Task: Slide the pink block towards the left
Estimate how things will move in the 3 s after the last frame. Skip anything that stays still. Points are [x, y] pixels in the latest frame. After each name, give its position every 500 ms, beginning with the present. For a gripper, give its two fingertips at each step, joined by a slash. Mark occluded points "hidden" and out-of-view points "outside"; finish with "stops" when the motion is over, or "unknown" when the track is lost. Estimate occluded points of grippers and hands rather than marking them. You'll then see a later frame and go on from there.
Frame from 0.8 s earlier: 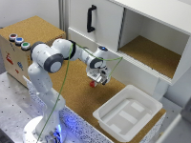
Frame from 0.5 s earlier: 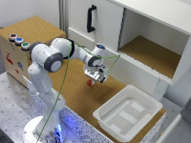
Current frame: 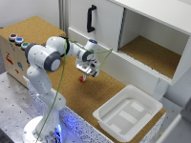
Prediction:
small pinkish-red block: [82, 79] [79, 78] [76, 76] [74, 76] stops
gripper: [86, 75]/[86, 75] [80, 73]/[80, 73] [78, 70]/[78, 70] [76, 66]/[76, 66] [75, 65]/[74, 64] [78, 66]/[70, 61] [78, 66]/[70, 61]

